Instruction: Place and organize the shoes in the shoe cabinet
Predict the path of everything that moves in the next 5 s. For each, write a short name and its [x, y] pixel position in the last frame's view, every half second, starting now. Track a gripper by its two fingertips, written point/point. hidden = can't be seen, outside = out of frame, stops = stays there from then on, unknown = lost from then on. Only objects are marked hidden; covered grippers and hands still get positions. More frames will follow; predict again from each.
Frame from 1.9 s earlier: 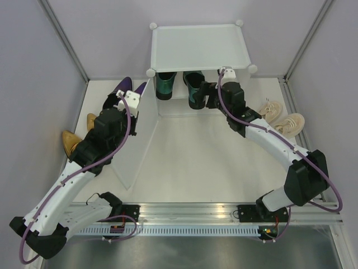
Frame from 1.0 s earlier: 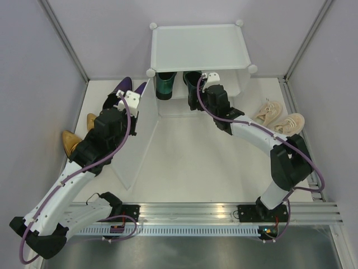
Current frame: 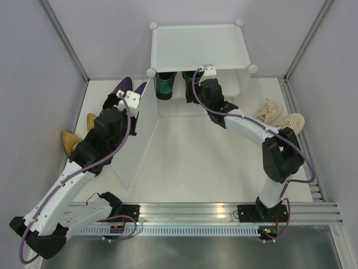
robot's left gripper: [135, 115]/[135, 115] [135, 115]/[135, 115] [135, 115]/[135, 115] [135, 115]/[135, 115] [135, 116]/[135, 116] [135, 116]/[135, 116] [135, 116]/[135, 116] [135, 116]/[135, 116] [135, 117]/[135, 117] [132, 113]/[148, 120] [110, 103]/[133, 111]
robot's right gripper: [188, 91]/[202, 89] [185, 92]/[199, 90] [182, 91]/[196, 88] [180, 90]/[194, 88] [179, 89]/[193, 87] [178, 89]/[192, 87] [176, 90]/[192, 87] [178, 85]/[196, 83] [211, 93]/[229, 94] [230, 116]/[247, 119] [228, 118]/[245, 121]

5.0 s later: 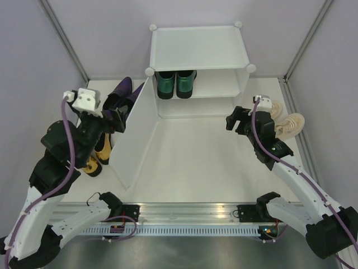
gold loafer: [80, 153] [80, 153] [80, 153] [80, 153] [78, 145] [73, 130] [71, 102] [101, 62] [178, 103] [188, 139] [198, 161]
gold loafer: [100, 138] [100, 138] [100, 138] [100, 138] [96, 131] [89, 116] [90, 87] [124, 51] [202, 105] [211, 139] [218, 163]
robot's left gripper: [102, 101]/[127, 106] [72, 106]/[92, 96] [80, 151]/[94, 136] [84, 153]/[96, 140] [92, 150]/[92, 150] [94, 138]/[94, 138] [75, 106]/[75, 106] [98, 58]/[98, 58] [195, 120]/[195, 120] [188, 151]/[188, 151] [205, 169]/[205, 169]
robot's right gripper: [228, 118]/[245, 120] [224, 120]/[240, 122] [220, 123]/[236, 125] [221, 122]/[236, 124] [222, 121]/[237, 124] [222, 121]/[238, 123] [221, 121]/[237, 123] [232, 112]/[249, 115] [260, 108]/[278, 117] [272, 113]/[288, 125] [265, 116]/[282, 127]

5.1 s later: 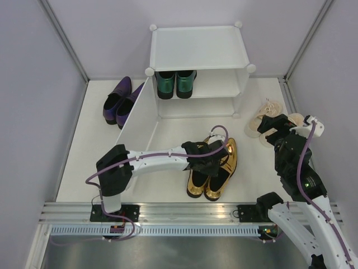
gold loafer: [201, 166] [202, 168] [202, 168] [202, 166] [200, 161] [192, 159] [188, 157] stops
robot's left gripper: [210, 171]/[215, 173] [208, 158]/[224, 164] [158, 105]/[180, 113] [130, 93]/[153, 99] [127, 100]/[150, 107] stops
robot's right gripper: [265, 116]/[281, 127] [262, 117]/[279, 127] [218, 141]/[233, 139] [196, 171]/[209, 159] [204, 160]/[207, 157] [195, 148]/[195, 148] [189, 152]/[192, 144] [183, 141]/[191, 135] [188, 152]/[197, 151] [190, 157]/[199, 158] [191, 161]/[199, 162]

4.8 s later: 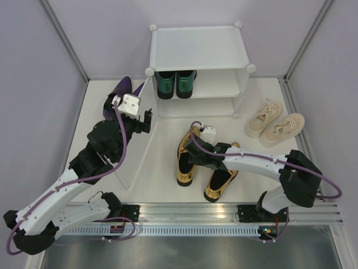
gold loafer: [187, 156] [187, 156] [189, 154] [206, 128] [215, 108] [214, 94] [213, 82] [213, 82] [212, 83] [211, 82] [210, 85]
robot's left gripper: [127, 101]/[150, 108] [127, 101]/[150, 108] [127, 101]/[150, 109] [126, 102]/[149, 109] [121, 97]/[145, 104] [122, 104]/[144, 112] [127, 116]/[143, 122] [127, 117]/[136, 120] [125, 114]/[135, 117] [126, 114]/[133, 116] [128, 114]/[131, 115]
robot's right gripper: [191, 158]/[200, 159] [190, 162]/[193, 163] [197, 159]/[197, 159] [217, 134]/[217, 134] [226, 109]/[226, 109] [223, 94]/[223, 94] [222, 85]/[222, 85] [221, 82]/[221, 82] [221, 85]/[221, 85] [220, 86]/[220, 86] [218, 86]/[222, 87]

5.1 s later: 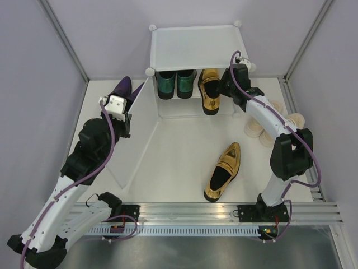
gold loafer: [210, 86] [210, 86] [210, 86] [210, 86] [210, 86] [210, 86] [210, 84] [208, 78] [208, 74] stops
robot's right gripper: [218, 86]/[223, 88] [218, 77]/[225, 80] [221, 85]/[236, 88] [205, 111]/[223, 109] [202, 112]/[220, 111] [201, 107]/[219, 106] [203, 106]/[217, 105] [204, 100]/[219, 99] [206, 92]/[221, 93] [205, 93]/[220, 94] [204, 90]/[219, 91]

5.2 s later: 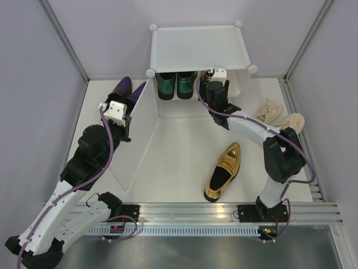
robot's right gripper: [204, 89]/[219, 90] [203, 91]/[217, 91] [202, 90]/[216, 90] [201, 90]/[215, 90] [200, 89]/[214, 89] [199, 89]/[213, 89] [197, 89]/[213, 89] [196, 90]/[213, 90] [200, 77]/[218, 78] [216, 89]/[233, 90] [222, 112]/[228, 113]

